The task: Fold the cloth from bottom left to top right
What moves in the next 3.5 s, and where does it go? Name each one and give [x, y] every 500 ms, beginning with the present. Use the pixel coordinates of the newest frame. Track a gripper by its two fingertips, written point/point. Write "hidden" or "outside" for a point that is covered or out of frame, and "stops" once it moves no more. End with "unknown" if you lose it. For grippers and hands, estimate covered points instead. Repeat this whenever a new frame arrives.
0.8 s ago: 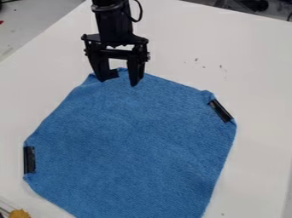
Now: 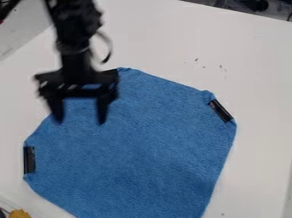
blue cloth: [130, 149] [130, 149] [130, 149] [130, 149] [128, 149] [126, 149] [122, 146] [139, 141]
black robot gripper: [59, 123]/[101, 125] [19, 155]/[59, 155] [0, 148]/[36, 148] [2, 156]/[30, 160] [12, 162]/[26, 163] [19, 157]/[25, 159] [21, 130]/[27, 132] [77, 112]/[82, 112]

